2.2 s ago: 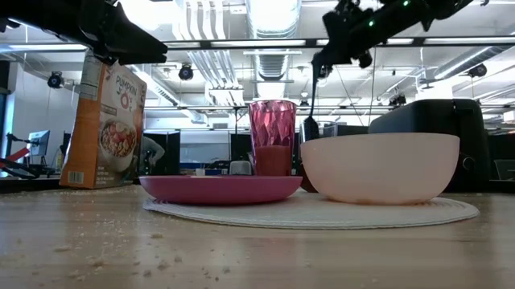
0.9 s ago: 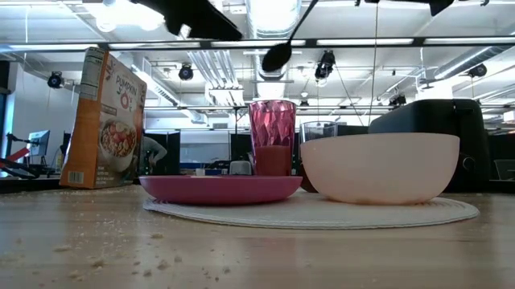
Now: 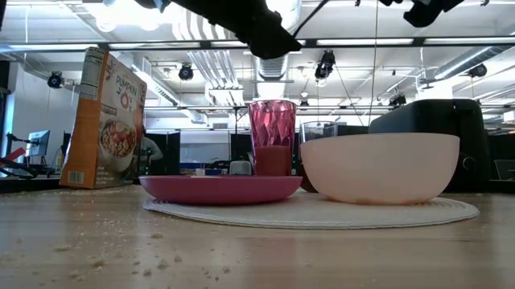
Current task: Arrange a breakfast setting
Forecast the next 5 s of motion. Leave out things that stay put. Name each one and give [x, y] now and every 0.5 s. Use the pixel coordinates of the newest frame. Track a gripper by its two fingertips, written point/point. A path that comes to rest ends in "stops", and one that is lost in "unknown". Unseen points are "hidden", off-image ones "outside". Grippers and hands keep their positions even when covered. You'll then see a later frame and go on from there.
spoon with teal handle: [301, 26] [300, 27] [300, 27] [299, 27] [300, 27] [306, 28] [308, 27] [309, 29] [310, 32] [312, 35] [314, 37]
robot's left gripper: [293, 41]/[299, 47] [296, 42]/[297, 43] [296, 44]/[296, 44] [294, 44]/[294, 44] [289, 46]/[289, 46] [288, 47]/[288, 47] [294, 45]/[294, 45] [294, 46]/[294, 46] [295, 52]/[295, 52] stops
robot's right gripper: outside outside outside outside outside outside/[353, 6] outside/[365, 14] [337, 21]/[346, 38] [321, 24]/[330, 41] [308, 27]/[317, 45] [306, 39]/[310, 47]

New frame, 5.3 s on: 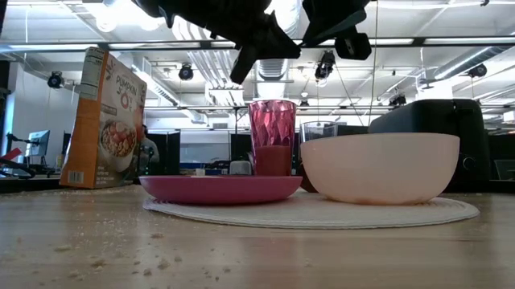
spoon with teal handle: [315, 39] [318, 41] [321, 44] [344, 53] [374, 59] [403, 66] [430, 96] [455, 120] [464, 138] [465, 162] [462, 185]
robot's left gripper: [300, 50]/[300, 50] [298, 44]/[298, 49] [297, 40]/[297, 55] [291, 45]/[291, 61] [283, 58]/[282, 73] [248, 48]/[248, 60] [205, 30]/[202, 32] outside [179, 2]/outside stops
robot's right gripper: [307, 43]/[308, 44] [307, 44]/[307, 44] [310, 43]/[310, 43] [335, 59]/[335, 59] [364, 58]/[364, 58] [391, 69]/[391, 69] [414, 96]/[414, 96] [434, 119]/[434, 119] [441, 139]/[441, 139] [440, 162]/[440, 162] [439, 182]/[439, 182]

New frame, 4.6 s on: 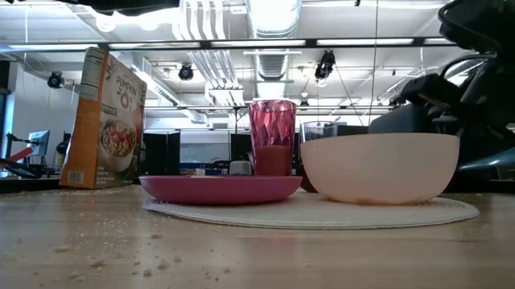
spoon with teal handle: [465, 167] [461, 189] [452, 200] stops
robot's left gripper: [178, 3]/outside [178, 1]/outside [178, 0]/outside [178, 2]/outside [181, 2]/outside [187, 1]/outside [191, 3]/outside [192, 4]/outside [191, 2]/outside outside [187, 3]/outside
robot's right gripper: [436, 166]/[436, 166] [439, 182]/[439, 182] [442, 184]/[446, 186] [450, 160]/[462, 167] [435, 115]/[438, 121] [428, 80]/[427, 86] [426, 74]/[425, 79] [416, 65]/[413, 70] [414, 71]/[412, 76] stops

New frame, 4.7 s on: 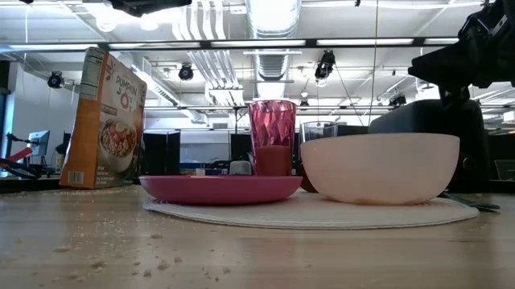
robot's left gripper: outside [176, 12]/[172, 1] [137, 25]/[127, 12] [129, 29]/[119, 17] [121, 32]/[111, 21] [124, 40]/[113, 31] [124, 41]/[114, 31] [125, 48]/[114, 39] [125, 50]/[114, 42] stops

